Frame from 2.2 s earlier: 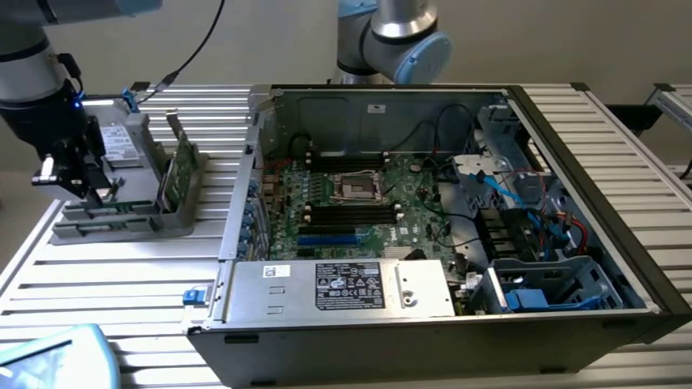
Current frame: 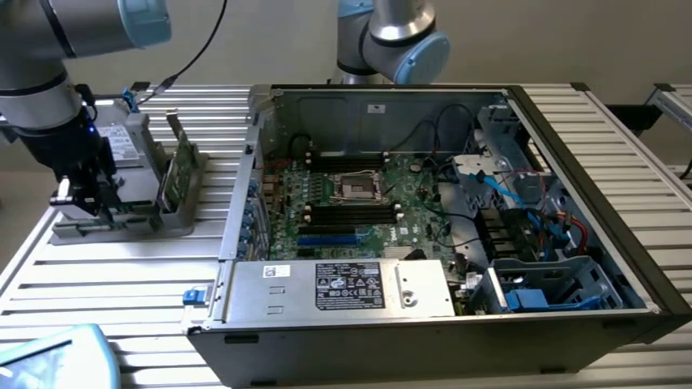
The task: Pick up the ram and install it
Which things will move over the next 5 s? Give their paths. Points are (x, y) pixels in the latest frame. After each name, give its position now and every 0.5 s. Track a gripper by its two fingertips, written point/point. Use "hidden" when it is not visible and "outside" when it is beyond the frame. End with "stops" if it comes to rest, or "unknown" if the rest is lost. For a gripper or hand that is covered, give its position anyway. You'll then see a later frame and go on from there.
gripper: (112, 205)/(105, 222) (112, 208)/(105, 226) (113, 210)/(106, 228) (115, 213)/(108, 231) (116, 215)/(109, 232) (117, 216)/(110, 234) stops

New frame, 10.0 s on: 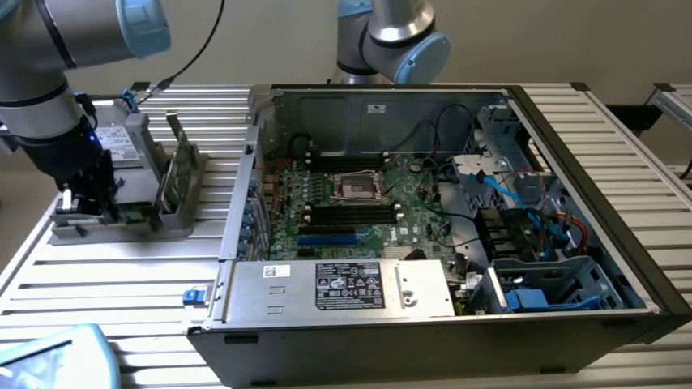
green RAM stick: (97, 218) (94, 214) (90, 210) (86, 204) (79, 193) (72, 183) (66, 172) (61, 157) (60, 146) (59, 136) (60, 127)
gripper: (110, 218)/(109, 220) (109, 216)/(108, 218) (106, 213)/(105, 215) (100, 205)/(99, 207) (93, 195)/(92, 197) (87, 185)/(86, 187) (81, 173)/(80, 175) (77, 158)/(76, 160) (77, 145)/(76, 146) (76, 131)/(75, 132) (77, 129)/(76, 131)

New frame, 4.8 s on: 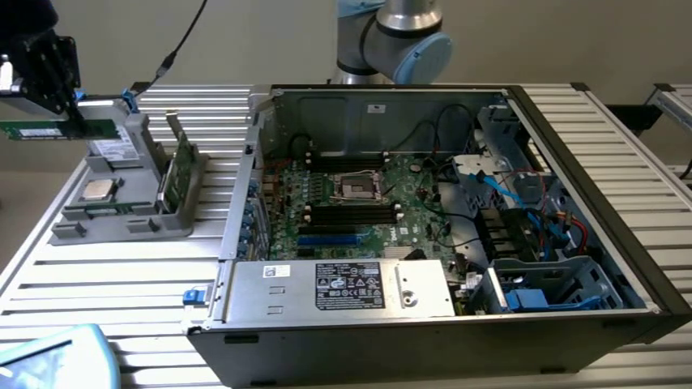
green RAM stick: (58, 130) (62, 123) (69, 116) (80, 103) (91, 89) (103, 77) (122, 71) (141, 65) (161, 62) (182, 62) (204, 61)
gripper: (76, 129)/(75, 131) (79, 125)/(78, 127) (88, 115)/(87, 116) (99, 103)/(98, 105) (110, 90)/(109, 92) (122, 76)/(121, 78) (138, 65)/(137, 66) (159, 63)/(158, 65) (180, 62)/(180, 64) (201, 62)/(201, 63) (222, 61)/(222, 63)

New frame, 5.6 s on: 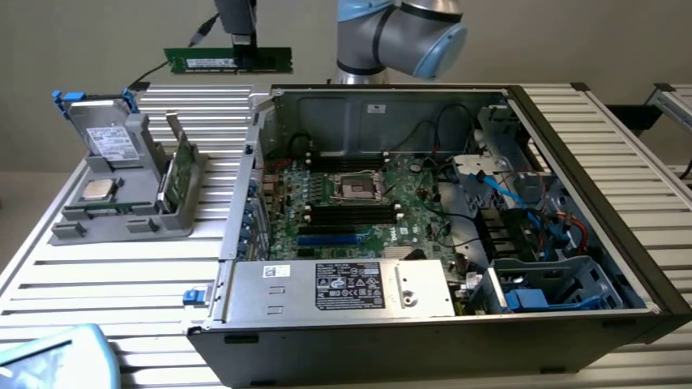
green RAM stick: (229, 61) (249, 61) (267, 61) (282, 61) (298, 61) (312, 61) (330, 63) (348, 64) (361, 66) (363, 69) (367, 74)
gripper: (247, 61)/(247, 63) (268, 61)/(268, 63) (284, 61)/(284, 62) (299, 61)/(299, 62) (315, 61)/(315, 63) (331, 62)/(331, 64) (347, 63)/(348, 65) (363, 64)/(364, 66) (377, 66)/(377, 67) (378, 69)/(379, 71) (381, 75)/(382, 76)

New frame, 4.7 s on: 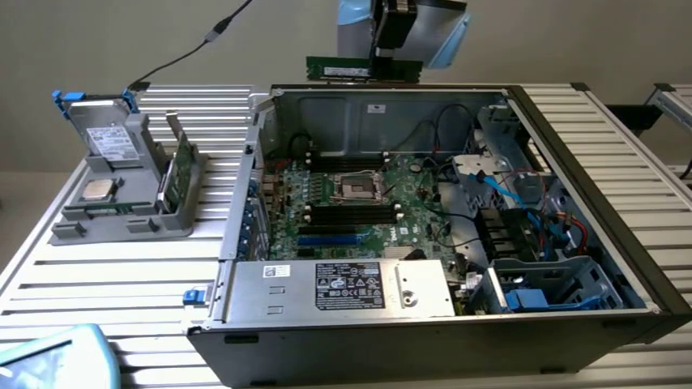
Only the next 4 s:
green RAM stick: (364, 70) (369, 77) (373, 84) (373, 93) (371, 101) (367, 107) (363, 113) (360, 117) (358, 120)
gripper: (378, 71)/(379, 73) (384, 77)/(385, 79) (386, 85)/(387, 86) (386, 94)/(387, 96) (386, 102)/(386, 104) (385, 109)/(385, 111) (377, 114)/(378, 116) (374, 118)/(374, 120) (371, 120)/(372, 122)

